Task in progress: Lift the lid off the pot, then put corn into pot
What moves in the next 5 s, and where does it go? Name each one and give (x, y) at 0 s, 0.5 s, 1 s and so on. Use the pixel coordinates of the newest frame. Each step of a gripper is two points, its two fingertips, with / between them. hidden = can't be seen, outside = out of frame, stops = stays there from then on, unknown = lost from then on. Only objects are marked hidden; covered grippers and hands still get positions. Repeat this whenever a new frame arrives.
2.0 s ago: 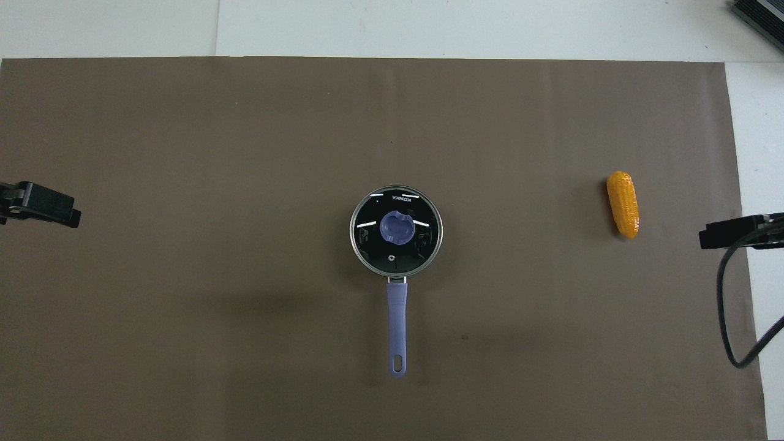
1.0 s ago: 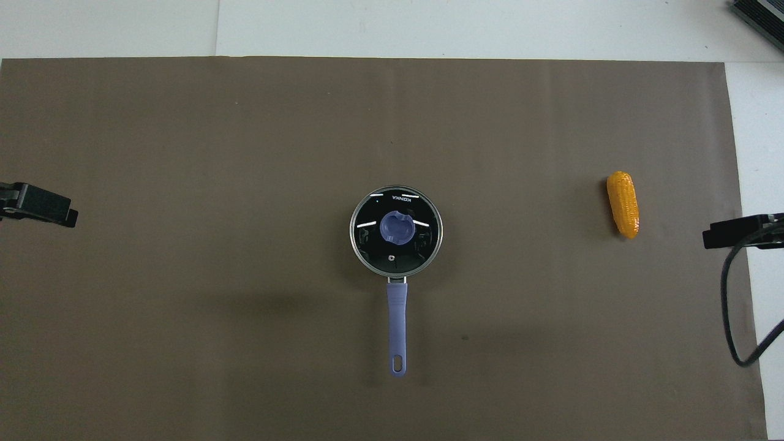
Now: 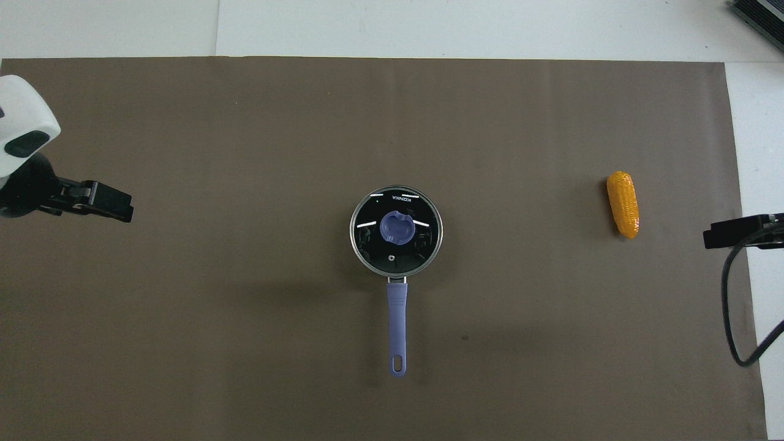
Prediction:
glass lid with blue knob: (396, 230) (396, 230) (396, 230) (396, 230) (396, 230) (396, 230) (396, 230) (396, 230) (397, 228) (387, 222) (356, 210)
yellow corn cob: (624, 205) (624, 205) (624, 205) (624, 205) (624, 205) (624, 205) (624, 205) (631, 203) (660, 196) (671, 201) (637, 203)
robot's left gripper: (122, 213)/(56, 207) (198, 200)/(134, 200) (266, 202)/(206, 204) (333, 207)/(278, 213) (390, 222)/(337, 223) (419, 229)/(370, 228) (422, 225)/(374, 225) (417, 229)/(374, 229) (412, 229)/(379, 229) (398, 221)/(366, 222) (369, 203)/(336, 207)
robot's right gripper: (783, 237)/(712, 239) outside/(715, 226) (725, 187)/(665, 190) (679, 169)/(629, 173) (652, 180)/(609, 186) (642, 183)/(600, 189) (636, 185)/(600, 190) (630, 188)/(612, 191) (662, 175)/(643, 177) (686, 180)/(664, 182) (635, 181)/(612, 182)

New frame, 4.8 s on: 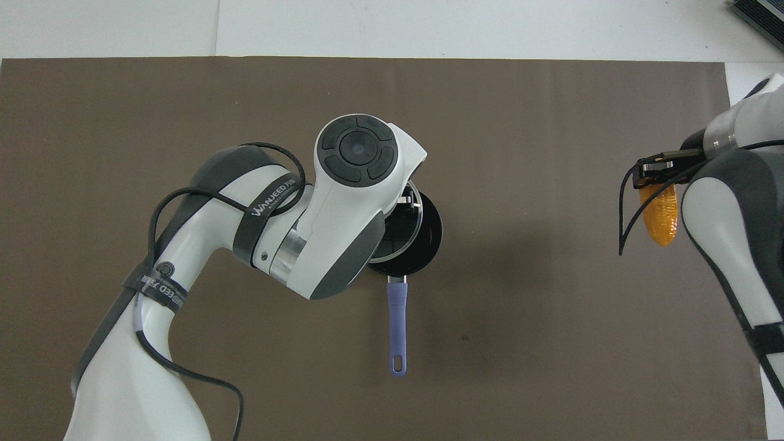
glass lid with blue knob: (375, 217) (316, 194) (249, 189) (207, 196) (179, 218) (159, 235) stops
yellow corn cob: (659, 202) (589, 206) (497, 207) (429, 210) (410, 224) (405, 237) (403, 235) (396, 229) stops
robot's left gripper: (382, 210)/(349, 213) (327, 187)/(294, 193) (251, 182)/(219, 187) (192, 205)/(161, 209) (165, 230)/(135, 232) (172, 229)/(124, 231) (184, 207)/(135, 209) (180, 194)/(127, 197) (146, 196)/(85, 198) (112, 216)/(47, 216) (104, 222)/(36, 221)
robot's right gripper: (659, 181)/(636, 181) (588, 184)/(565, 186) (501, 186)/(478, 187) (407, 192)/(387, 192) (411, 209)/(393, 209) (411, 217)/(392, 218) (411, 215)/(392, 217) (401, 214)/(382, 216) (409, 215)/(377, 218) (427, 202)/(382, 206) (513, 187)/(460, 185)

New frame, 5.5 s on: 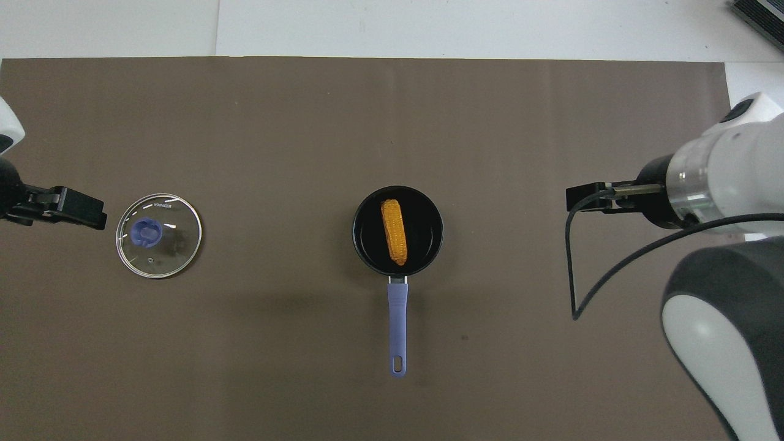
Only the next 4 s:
robot's right gripper: (636, 202)/(573, 202) (734, 217)/(661, 215) outside/(770, 228) outside/(752, 240) outside/(742, 244) (777, 238)/(704, 237) (770, 239)/(697, 239) (773, 240)/(701, 239) (780, 239)/(707, 237)

